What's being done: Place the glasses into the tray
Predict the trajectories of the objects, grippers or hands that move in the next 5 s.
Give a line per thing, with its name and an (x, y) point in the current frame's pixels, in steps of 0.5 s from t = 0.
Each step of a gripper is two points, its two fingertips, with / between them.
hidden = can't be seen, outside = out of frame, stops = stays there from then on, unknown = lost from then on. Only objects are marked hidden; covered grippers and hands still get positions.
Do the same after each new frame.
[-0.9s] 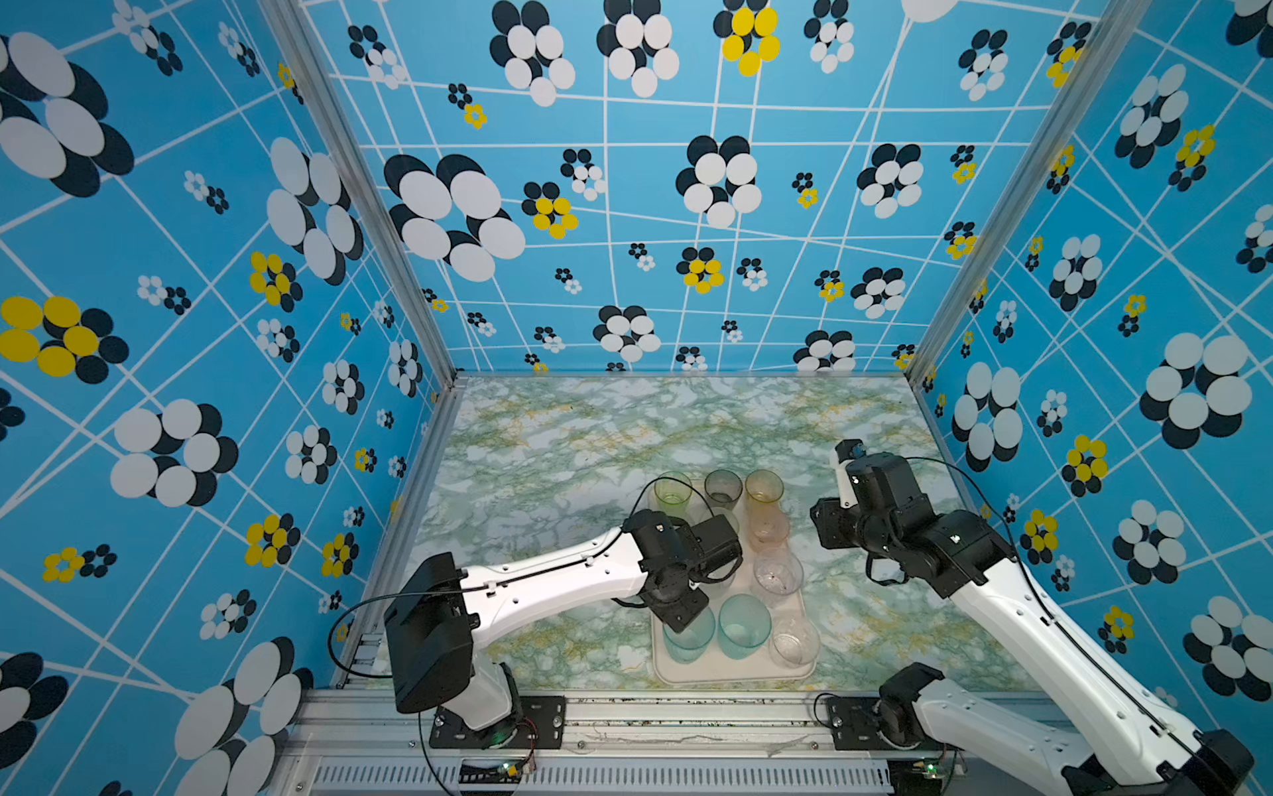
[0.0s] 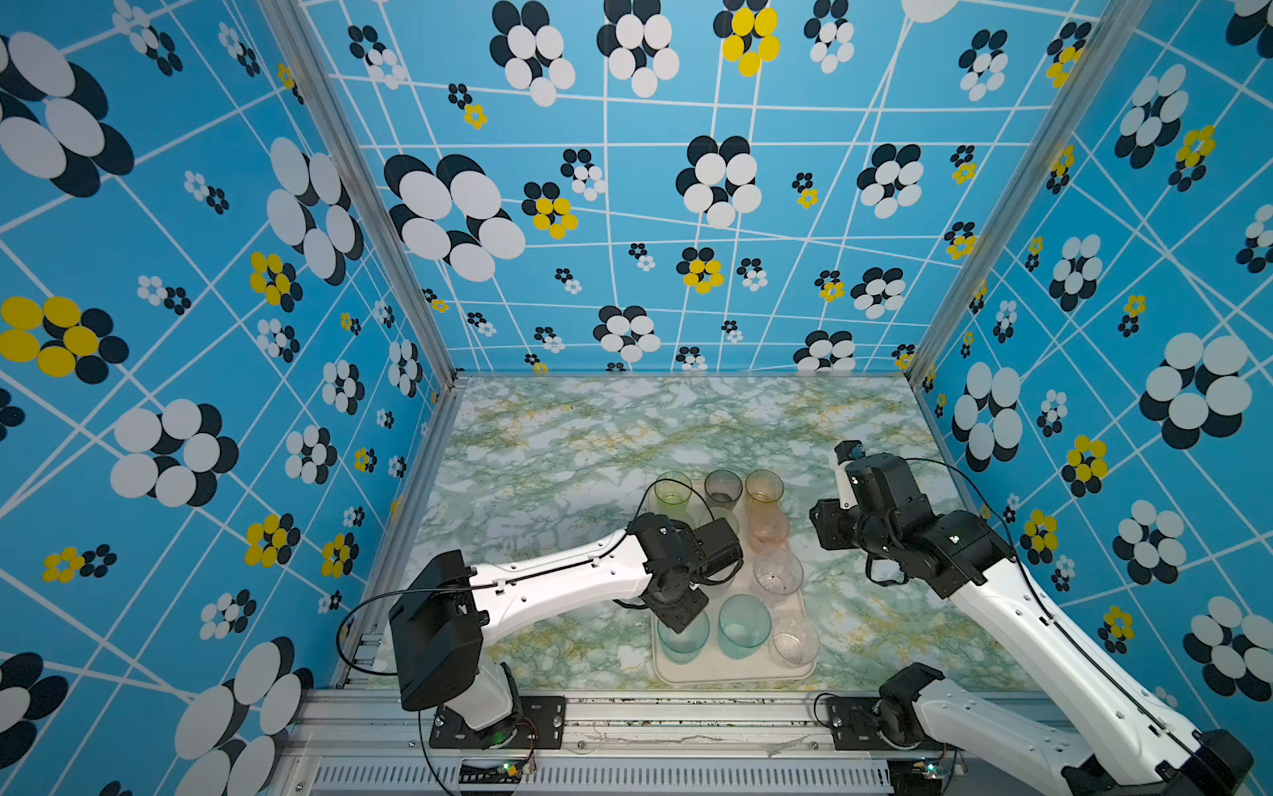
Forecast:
robot's left gripper: (667, 602)/(677, 612) (663, 591)/(679, 607) (622, 537)/(644, 549) (504, 487)/(557, 486) (495, 497)/(544, 494) (513, 482)/(560, 483) stops
robot's right gripper: (811, 514)/(832, 513) (810, 514)/(833, 513) (808, 513)/(842, 511) (813, 504)/(852, 506) (823, 489)/(861, 494) (852, 486)/(891, 495) (859, 493)/(902, 504) (843, 482)/(887, 490) (838, 477)/(886, 484) stops

